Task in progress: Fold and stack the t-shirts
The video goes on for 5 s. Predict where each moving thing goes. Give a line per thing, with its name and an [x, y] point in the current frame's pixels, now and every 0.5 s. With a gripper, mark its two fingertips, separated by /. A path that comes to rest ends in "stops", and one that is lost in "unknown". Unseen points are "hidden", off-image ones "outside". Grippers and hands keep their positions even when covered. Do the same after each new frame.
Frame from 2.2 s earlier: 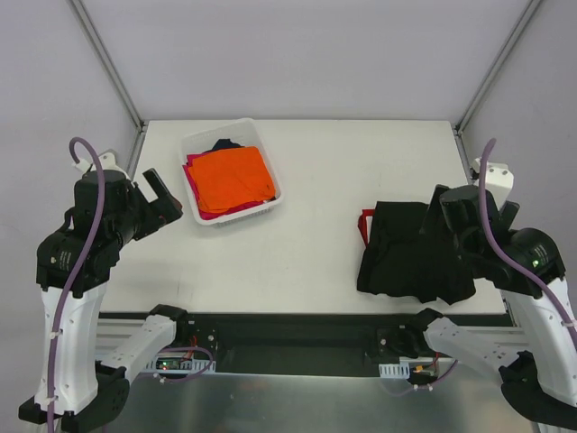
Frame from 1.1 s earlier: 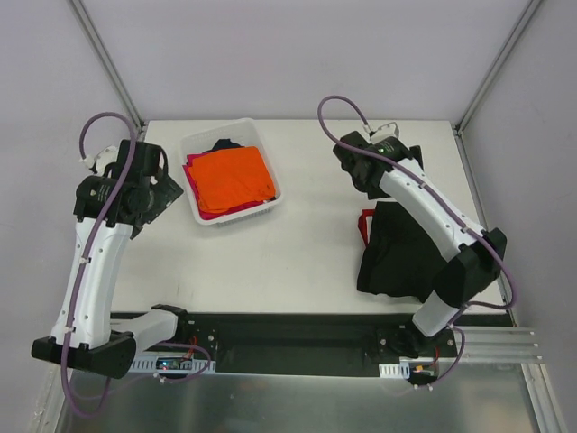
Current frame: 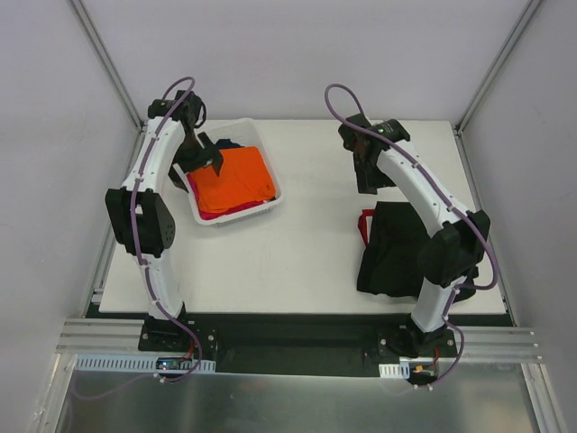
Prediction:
white laundry basket: [231, 172] [222, 176] [209, 180] [186, 190] stops
orange t-shirt: [232, 179] [222, 183] [209, 188] [183, 197] stops
robot's left gripper: [189, 190]/[216, 174] [229, 175]/[229, 175] [190, 203]/[190, 203] [168, 212]/[168, 212] [168, 174]/[183, 157] [209, 175]/[225, 164] [215, 172]/[232, 160] [209, 179]/[236, 163] stops
robot's right gripper: [379, 191]/[412, 185] [377, 188]/[410, 181] [379, 194]/[412, 186] [378, 195]/[410, 187] [376, 190]/[408, 182] [390, 200]/[424, 192] [419, 196]/[458, 206] [429, 206]/[429, 206] [416, 228]/[416, 228] [399, 220]/[399, 220] [399, 220]/[399, 220]

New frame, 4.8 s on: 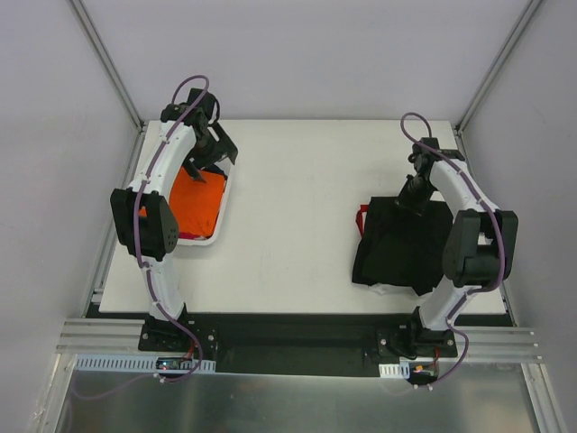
stack of folded t-shirts with black one on top: [412, 246] [415, 247] [424, 252] [428, 253] [428, 253] [428, 253] [428, 253] [430, 254] [433, 255] [438, 257] [440, 258]
robot's right gripper: [398, 220]/[398, 220] [405, 223]/[405, 223] [419, 228]/[419, 228] [423, 226]/[423, 226] [412, 205]/[412, 205] [401, 239]/[401, 239] [406, 255]/[406, 255] [405, 261]/[405, 261] [416, 266]/[416, 266] [426, 275]/[426, 275] [429, 263]/[429, 263]

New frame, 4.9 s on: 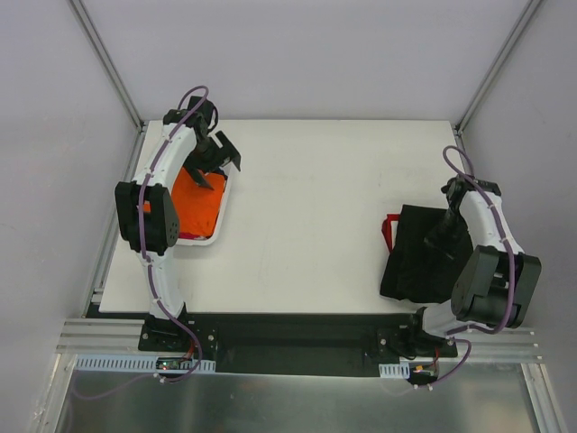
stack of folded t-shirts with black one on top: [440, 258] [439, 258] [438, 258] [447, 262] [461, 266] stops
robot's left gripper: [214, 188]/[239, 169] [221, 181]/[246, 164] [221, 182]/[246, 164] [221, 182]/[247, 165] [221, 182]/[247, 165] [222, 182]/[247, 165] [226, 185]/[251, 168] [227, 185]/[252, 169] [228, 184]/[254, 168] [228, 189]/[255, 174] [230, 184]/[258, 169]
robot's right gripper: [429, 265]/[429, 265] [427, 240]/[427, 240] [421, 243]/[421, 243] [436, 247]/[436, 247] [455, 249]/[455, 249] [452, 240]/[452, 240] [419, 228]/[419, 228] [432, 252]/[432, 252] [451, 256]/[451, 256] [436, 261]/[436, 261] [442, 269]/[442, 269]

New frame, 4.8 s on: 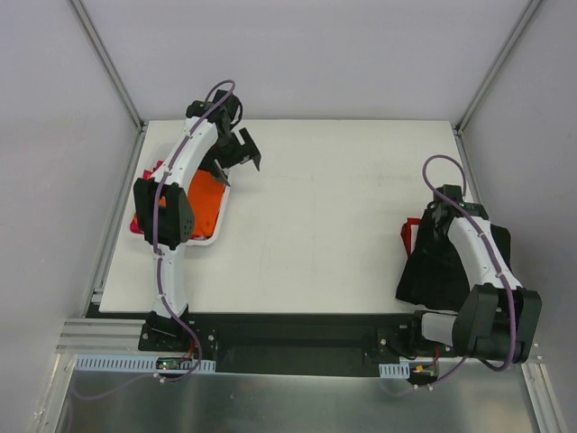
orange t-shirt: [182, 200] [182, 200] [182, 200] [182, 200] [182, 200] [183, 200] [184, 200] [186, 193] [213, 179] [260, 182] [334, 219]
robot's left gripper: [230, 184]/[257, 169] [230, 182]/[257, 167] [230, 183]/[257, 169] [228, 183]/[256, 170] [202, 173]/[222, 163] [164, 196]/[192, 182] [190, 194]/[206, 187] [201, 178]/[201, 177] [239, 153]/[240, 153] [287, 159]/[288, 158] [307, 185]/[313, 182]
robot's right gripper: [438, 266]/[438, 266] [448, 276]/[448, 276] [450, 278]/[450, 278] [425, 250]/[436, 261] [409, 215]/[409, 215] [394, 205]/[394, 205] [385, 197]/[385, 197] [380, 187]/[380, 187] [372, 194]/[372, 194] [369, 199]/[369, 199] [375, 213]/[375, 213]

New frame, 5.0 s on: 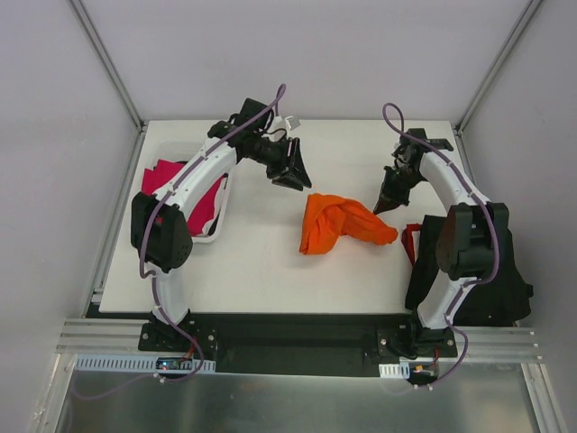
white laundry basket: [183, 191] [183, 191] [183, 191] [178, 187] [165, 172] [148, 156] [146, 154] [146, 154] [146, 154] [148, 142] [150, 140]
orange t-shirt: [342, 223] [337, 234] [334, 240] stops
robot's left gripper: [305, 186]/[312, 183] [251, 187]/[281, 181] [202, 194]/[203, 194] [193, 217]/[193, 216] [173, 198]/[173, 198] [154, 183]/[155, 183] [162, 174]/[175, 164] [192, 215]/[193, 214] [171, 234]/[172, 234] [147, 205]/[147, 205] [141, 200]/[150, 194]
robot's right gripper: [375, 213]/[375, 213] [375, 216]/[375, 216] [377, 216]/[377, 216] [379, 207]/[379, 207] [380, 212]/[380, 212] [381, 226]/[381, 226] [377, 229]/[377, 229] [364, 221]/[364, 221] [364, 221]/[364, 221] [368, 220]/[368, 220] [367, 219]/[369, 220]

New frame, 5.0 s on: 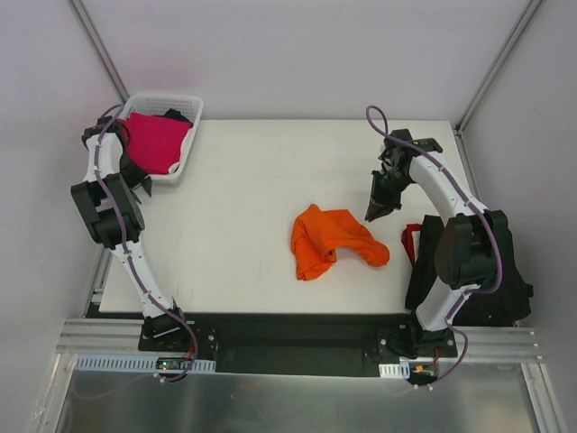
orange t-shirt: [334, 240] [334, 240] [334, 240] [334, 240] [334, 240] [334, 240] [334, 240] [333, 240] [330, 240] [325, 231] [331, 202]
robot's left gripper: [141, 200]/[150, 194] [201, 197]/[224, 181] [230, 225]/[254, 211] [235, 244]/[260, 232] [234, 249]/[258, 237] [235, 251]/[259, 240] [233, 250]/[257, 239] [230, 243]/[255, 233] [230, 244]/[255, 233] [232, 241]/[256, 229] [247, 240]/[271, 228]
robot's right gripper: [367, 219]/[369, 220] [354, 215]/[359, 216] [343, 243]/[348, 243] [326, 245]/[333, 245] [318, 246]/[329, 247] [343, 243]/[354, 244] [360, 229]/[371, 232] [349, 221]/[358, 225] [344, 221]/[347, 222] [333, 204]/[333, 204] [339, 155]/[339, 155]

